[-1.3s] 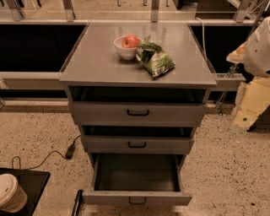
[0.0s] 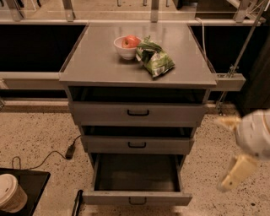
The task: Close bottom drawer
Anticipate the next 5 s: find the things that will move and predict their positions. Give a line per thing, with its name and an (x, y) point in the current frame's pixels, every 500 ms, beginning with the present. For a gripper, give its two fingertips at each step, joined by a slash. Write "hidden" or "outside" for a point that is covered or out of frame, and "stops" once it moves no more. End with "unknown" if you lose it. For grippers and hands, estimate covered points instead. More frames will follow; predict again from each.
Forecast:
robot gripper with yellow fingers: (216, 121)/(221, 189) (213, 151)/(215, 209) (212, 161)/(213, 214) (188, 189)/(185, 214) (162, 214)/(155, 214) (150, 214)/(141, 214) outside outside outside outside outside

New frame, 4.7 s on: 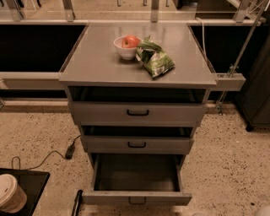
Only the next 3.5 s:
gray bottom drawer with black handle: (137, 179) (137, 179) (137, 178) (137, 177) (137, 175) (137, 165) (137, 158) (137, 155)
robot gripper with yellow fingers: outside outside outside (154, 198)/(141, 214) (154, 195)/(140, 214) (153, 182)/(138, 208) (148, 175)/(134, 199) (146, 172)/(131, 194)

